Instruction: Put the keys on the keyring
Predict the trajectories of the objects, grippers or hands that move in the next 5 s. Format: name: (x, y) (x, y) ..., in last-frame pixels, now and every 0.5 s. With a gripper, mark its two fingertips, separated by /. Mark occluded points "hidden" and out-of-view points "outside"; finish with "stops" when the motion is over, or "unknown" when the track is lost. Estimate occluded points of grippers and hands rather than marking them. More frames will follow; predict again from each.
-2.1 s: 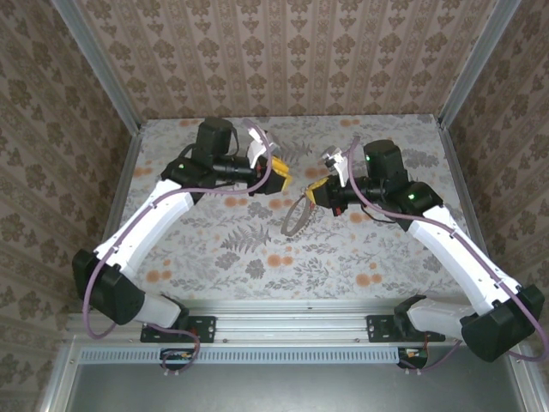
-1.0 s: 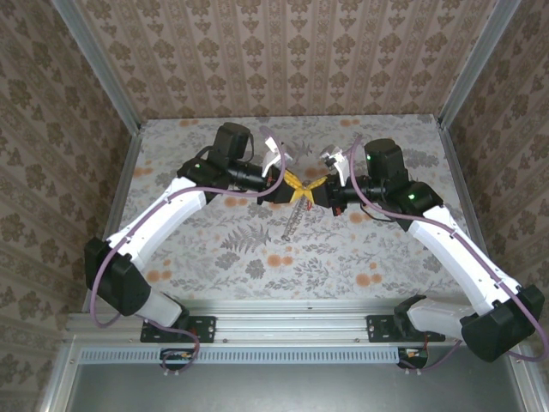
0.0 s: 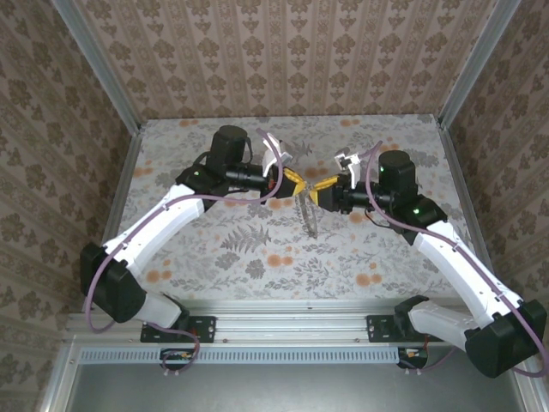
large metal keyring holder: (307, 212) (306, 210) (304, 210) (301, 210) (300, 208) (301, 205) stops
robot's left gripper: (304, 187)/(304, 187) (305, 185)/(305, 186) (305, 185)/(305, 186) (304, 182)/(305, 183) (306, 183)/(307, 184) (306, 176)/(306, 177) stops
robot's right gripper: (310, 194)/(314, 189) (310, 187)/(311, 186) (310, 190)/(312, 188) (310, 189)/(310, 189) (309, 195)/(310, 193) (327, 179)/(331, 174) (313, 174)/(315, 170) (311, 175)/(313, 172) (319, 170)/(321, 167) (310, 179)/(312, 176) (310, 179)/(311, 178)

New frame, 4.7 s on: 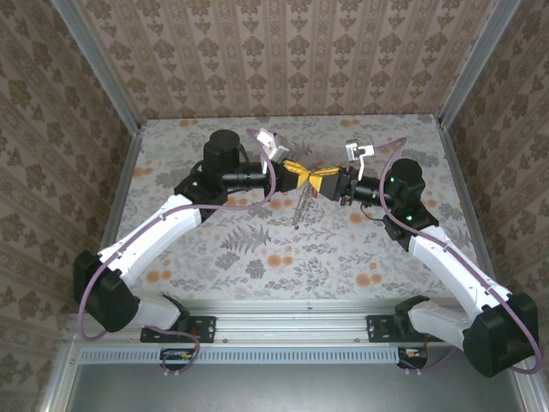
large metal keyring holder: (303, 202) (305, 204) (304, 208) (301, 213) (304, 215) (299, 221) (297, 213) (304, 215) stops
red-headed key: (314, 191) (312, 192) (312, 196) (314, 200) (313, 203) (311, 203) (311, 204) (312, 203) (312, 200) stops
robot's left gripper: (307, 176)/(308, 176) (308, 176)/(308, 177) (294, 168)/(296, 173) (283, 164)/(287, 173) (294, 178)/(296, 186) (303, 185)/(305, 194) (306, 189)/(307, 195) (306, 192)/(306, 192) (306, 187)/(306, 188) stops
robot's right gripper: (310, 180)/(311, 177) (310, 179)/(310, 179) (314, 182)/(315, 182) (313, 187)/(313, 187) (311, 194)/(311, 194) (309, 195)/(309, 195) (309, 194)/(309, 194) (309, 195)/(309, 195) (319, 188)/(322, 184) (314, 190)/(316, 187) (314, 191)/(315, 188)

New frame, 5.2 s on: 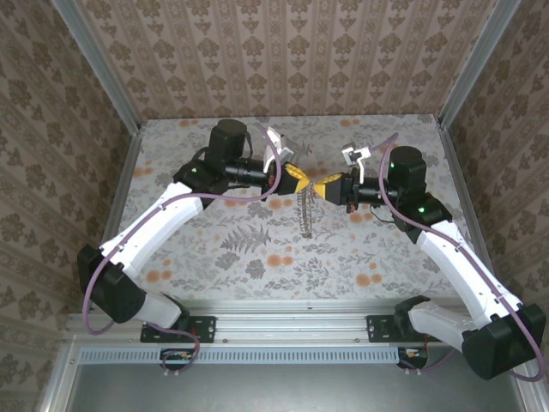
robot's left gripper: (308, 183)/(308, 184) (306, 183)/(306, 184) (307, 181)/(307, 181) (306, 177)/(306, 177) (308, 174)/(308, 175) (309, 171)/(310, 172) (310, 172)/(310, 172) (311, 173)/(311, 173) (305, 166)/(308, 173) (286, 158)/(289, 169) (290, 174)/(292, 184)
robot's right gripper: (315, 188)/(315, 188) (314, 192)/(315, 192) (306, 196)/(306, 196) (326, 190)/(329, 186) (323, 173)/(325, 170) (314, 174)/(317, 171) (313, 174)/(314, 173) (311, 177)/(312, 175) (314, 180)/(314, 180) (307, 187)/(308, 187) (306, 195)/(306, 194)

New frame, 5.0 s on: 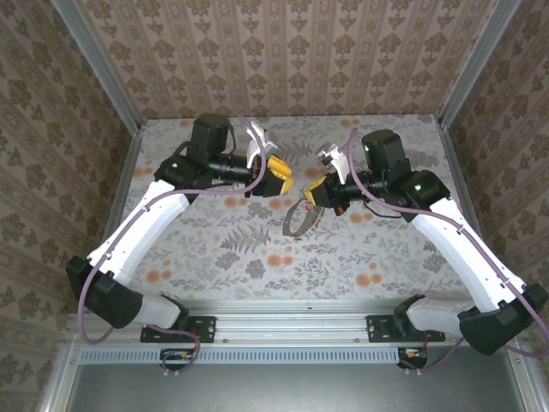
large metal keyring holder: (302, 215) (292, 217) (298, 216) (299, 218) (298, 218) (297, 219) (302, 214) (310, 217) (311, 208) (305, 203) (304, 204)
red-headed key: (309, 206) (305, 207) (307, 206) (307, 205) (306, 205) (306, 204) (311, 203) (313, 203) (311, 191) (311, 189) (306, 191)
robot's left gripper: (290, 174)/(292, 185) (298, 181)/(300, 190) (300, 181)/(301, 191) (302, 186)/(302, 194) (304, 186)/(304, 191) (304, 189)/(304, 191) (305, 190)/(305, 190) (306, 190)/(306, 191) (305, 177)/(305, 178) stops
robot's right gripper: (306, 195)/(306, 194) (303, 194)/(303, 194) (304, 195)/(305, 194) (305, 192)/(305, 191) (305, 192)/(305, 191) (306, 191)/(307, 191) (307, 191)/(308, 190) (317, 184)/(320, 179) (318, 187)/(321, 181) (312, 191)/(314, 186) (311, 191)/(311, 190)

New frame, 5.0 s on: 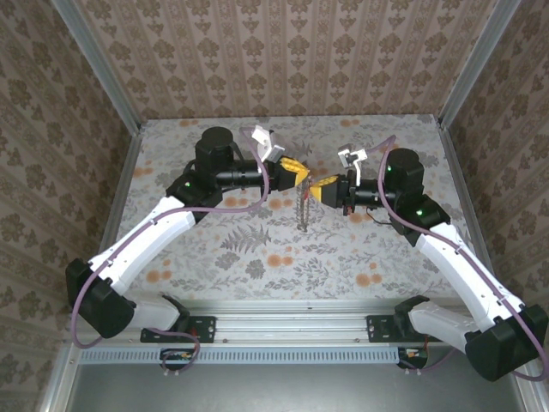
red-headed key: (306, 191) (310, 187) (312, 184) (311, 182) (311, 183) (313, 185) (311, 185) (310, 185) (310, 185) (312, 185) (322, 187)
robot's left gripper: (306, 174)/(306, 174) (306, 172)/(306, 173) (307, 171)/(307, 172) (307, 170)/(307, 171) (307, 172)/(308, 172) (308, 172)/(308, 173) (309, 171)/(309, 171) (309, 170)/(310, 170) (311, 169)/(311, 170) (310, 166)/(311, 168) (281, 152)/(286, 164)
robot's right gripper: (311, 191)/(311, 190) (311, 195)/(313, 190) (311, 191)/(315, 186) (311, 188)/(311, 188) (304, 198)/(304, 197) (328, 189)/(333, 184) (321, 170)/(325, 166) (316, 169)/(319, 165) (314, 173)/(316, 170) (315, 173)/(315, 172) (314, 177)/(314, 176)

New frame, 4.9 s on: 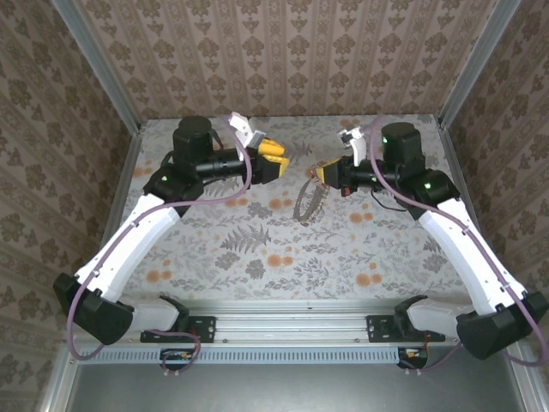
large metal keyring holder: (311, 199) (297, 208) (302, 214) (309, 218) (298, 220) (298, 220) (297, 215) (296, 210) (296, 207) (299, 206) (302, 205)
red-headed key: (323, 185) (318, 197) (313, 203) (312, 203) (309, 203) (312, 203) (312, 198) (313, 192) (313, 189) stops
robot's left gripper: (283, 152)/(288, 163) (283, 169)/(286, 180) (298, 181)/(299, 192) (303, 187)/(303, 197) (306, 189)/(306, 194) (306, 191)/(306, 191) (306, 184)/(306, 185) (307, 179)/(308, 179) (308, 177)/(308, 177) (310, 175)/(310, 175) (313, 179)/(313, 180)
robot's right gripper: (317, 172)/(318, 172) (315, 187)/(315, 186) (310, 191)/(310, 191) (308, 192)/(308, 192) (307, 191)/(307, 191) (308, 193)/(309, 190) (321, 191)/(326, 184) (315, 197)/(321, 188) (310, 194)/(315, 186) (311, 193)/(311, 193) (304, 198)/(304, 198)

